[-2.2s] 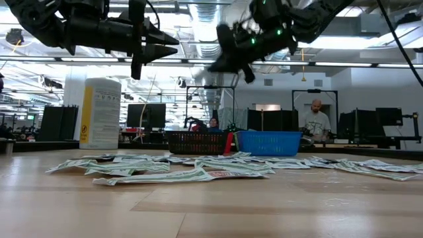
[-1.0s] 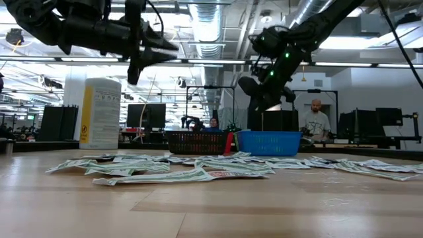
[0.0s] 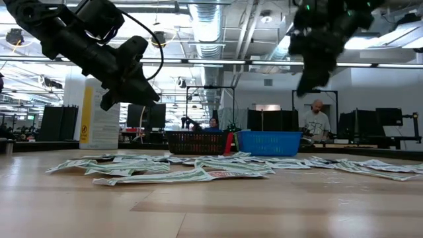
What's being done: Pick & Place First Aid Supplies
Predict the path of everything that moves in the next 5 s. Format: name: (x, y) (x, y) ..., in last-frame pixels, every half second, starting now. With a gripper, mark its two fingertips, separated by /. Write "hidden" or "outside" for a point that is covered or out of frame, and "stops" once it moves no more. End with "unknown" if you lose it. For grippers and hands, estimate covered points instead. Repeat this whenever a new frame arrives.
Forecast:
white packet with red print: (234, 175) (234, 175) (234, 175) (234, 175) (234, 175) (234, 175) (234, 175) (233, 173) (232, 171) (227, 162) (215, 132)
robot's left gripper: (155, 105)/(158, 100) (156, 103)/(159, 99) (146, 114)/(148, 109) (138, 106)/(139, 99) (134, 76)/(134, 66) (122, 53)/(121, 41) (123, 20)/(121, 5) (135, 39)/(135, 27) (125, 40)/(125, 27) (126, 42)/(125, 29) (123, 60)/(123, 47)
robot's right gripper: (298, 92)/(298, 96) (282, 88)/(278, 94) (266, 114)/(260, 117) (255, 136)/(250, 139) (306, 132)/(296, 133) (308, 122)/(299, 122) (274, 115)/(269, 117) (248, 108)/(240, 112) (256, 165)/(245, 159) (262, 186)/(256, 181) (250, 175)/(249, 175)

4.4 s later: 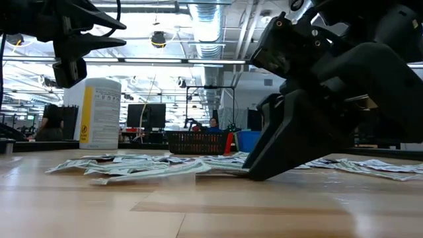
white packet with red print: (230, 169) (218, 138) (211, 100) (226, 33) (259, 81) hidden hidden hidden hidden hidden hidden
robot's left gripper: (125, 42)/(125, 29) (125, 55)/(125, 42) (122, 92)/(123, 82) (124, 104)/(126, 95) (140, 101)/(145, 98) (144, 111)/(149, 109) (149, 118)/(154, 115) (159, 117)/(163, 113) (172, 80)/(173, 71) (157, 59)/(157, 47) (114, 75)/(111, 61)
robot's right gripper: (260, 188)/(253, 181) (255, 180)/(254, 180) (219, 93)/(219, 94) (223, 33)/(223, 33) (256, 88)/(257, 88) (266, 119)/(268, 118) (254, 100)/(257, 99) (268, 62)/(269, 63) (288, 59)/(289, 65) (294, 46)/(293, 59) (301, 74)/(295, 86)

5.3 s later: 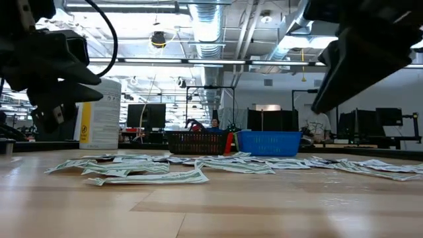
green and white bandage packet: (374, 172) (374, 172) (374, 172) (374, 172) (374, 172) (374, 172) (374, 172) (374, 172) (374, 172) (369, 171) (345, 166)
robot's left gripper: (100, 98)/(98, 85) (101, 109)/(99, 98) (122, 108)/(122, 100) (129, 119)/(131, 114) (144, 108)/(146, 102) (183, 89)/(186, 82) (188, 85)/(191, 76) (180, 57)/(181, 48) (179, 54)/(180, 45) stops
robot's right gripper: (318, 109)/(314, 109) (263, 70)/(265, 77) (235, 63)/(239, 66) (223, 95)/(228, 97) (223, 96)/(224, 93) (223, 86)/(224, 83) (240, 56)/(240, 58) (285, 54)/(284, 58) (331, 102)/(327, 106) (342, 138)/(334, 138) (352, 170)/(340, 169)

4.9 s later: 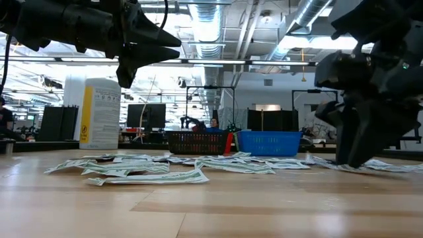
green and white bandage packet: (346, 167) (340, 165) (336, 119) (270, 58) (254, 50) (247, 31) (245, 27) (242, 23) (245, 25) (245, 25) (241, 20)
robot's left gripper: (179, 53)/(180, 44) (179, 54)/(180, 45) (179, 54)/(180, 45) (180, 53)/(181, 43) (180, 50)/(182, 40) (199, 44)/(200, 35) (205, 36)/(206, 17) (210, 39)/(212, 18) (220, 40)/(223, 18) stops
robot's right gripper: (352, 165)/(341, 164) (349, 175)/(343, 174) (319, 118)/(319, 118) (264, 61)/(264, 61) (247, 54)/(247, 54) (240, 42)/(240, 42) (236, 31)/(236, 31) (236, 31)/(236, 31) (238, 39)/(238, 39) (238, 37)/(238, 37) (236, 28)/(236, 28)

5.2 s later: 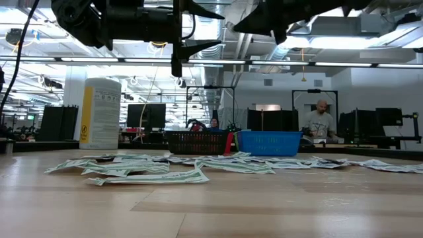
green and white bandage packet: (240, 18) (219, 26) (221, 23) (222, 20) (223, 26) (223, 26) (223, 24) (223, 24) (221, 25) (212, 36) (203, 62)
robot's left gripper: (221, 40)/(223, 18) (221, 46)/(224, 24) (221, 45)/(224, 23) (221, 45)/(224, 23) (221, 47)/(225, 25) (220, 50)/(224, 27) (221, 46)/(224, 32) (222, 40)/(222, 39) (222, 43)/(222, 42) (218, 43)/(218, 43) (205, 70)/(205, 69)
robot's right gripper: (235, 31)/(235, 31) (215, 36)/(215, 36) (218, 34)/(218, 34) (218, 29)/(218, 29) (220, 36)/(220, 36) (220, 35)/(220, 35) (220, 33)/(220, 33) (220, 33)/(220, 33) (218, 31)/(221, 34) (217, 23)/(223, 32) (235, 70)/(240, 70)

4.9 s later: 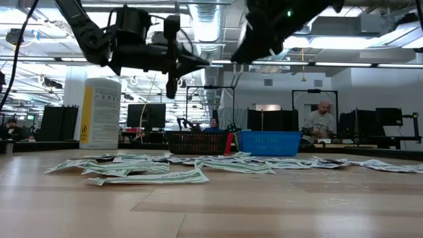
green and white bandage packet: (205, 58) (194, 79) (204, 94) (202, 114) hidden hidden hidden hidden hidden hidden hidden
white first aid packet: (418, 168) (418, 168) (418, 168) (418, 168) (418, 168) (418, 168) (418, 168) (418, 167) (419, 165) (414, 156) (329, 92)
robot's left gripper: (208, 65)/(209, 65) (196, 88)/(196, 88) (207, 99)/(207, 98) (205, 105)/(208, 101) (210, 83)/(212, 79) (190, 70)/(191, 64) (179, 53)/(180, 45) (181, 49)/(181, 41) (181, 48)/(181, 40) (181, 48)/(181, 40) (182, 45)/(183, 37)
robot's right gripper: (232, 62)/(238, 63) (243, 84)/(245, 81) (248, 90)/(251, 87) (253, 94)/(254, 91) (260, 86)/(263, 87) (305, 106)/(308, 110) (347, 124)/(354, 134) (418, 155)/(401, 157) outside/(415, 176) (418, 166)/(414, 165) (317, 90)/(317, 90)

